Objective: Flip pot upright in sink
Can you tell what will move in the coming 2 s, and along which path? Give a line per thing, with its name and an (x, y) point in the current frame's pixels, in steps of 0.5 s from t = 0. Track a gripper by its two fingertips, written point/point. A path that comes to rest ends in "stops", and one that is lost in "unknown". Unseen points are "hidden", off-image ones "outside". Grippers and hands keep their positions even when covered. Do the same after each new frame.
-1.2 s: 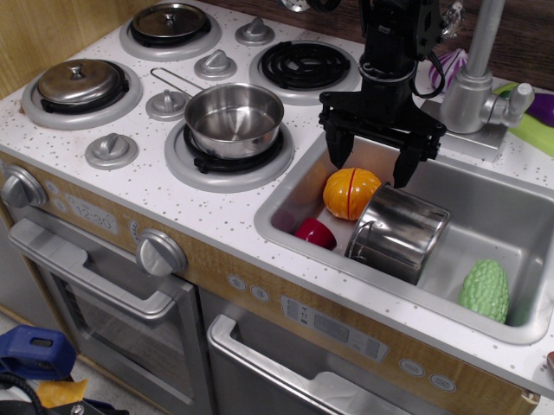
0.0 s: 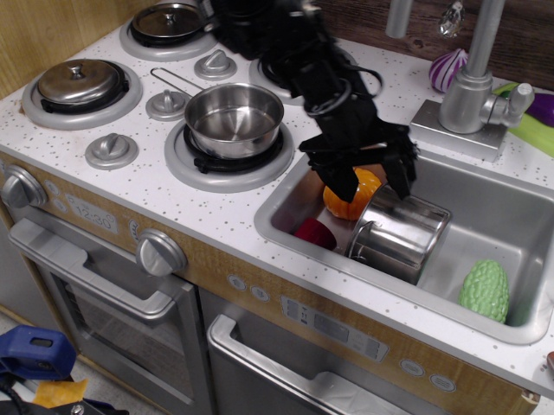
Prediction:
steel pot: (398, 234) (398, 234) (409, 239) (427, 250) (381, 240)
black robot gripper: (348, 201)/(404, 197) (355, 211)/(412, 198) (381, 221)/(438, 207) (415, 232)/(465, 226) (409, 242)/(435, 241)

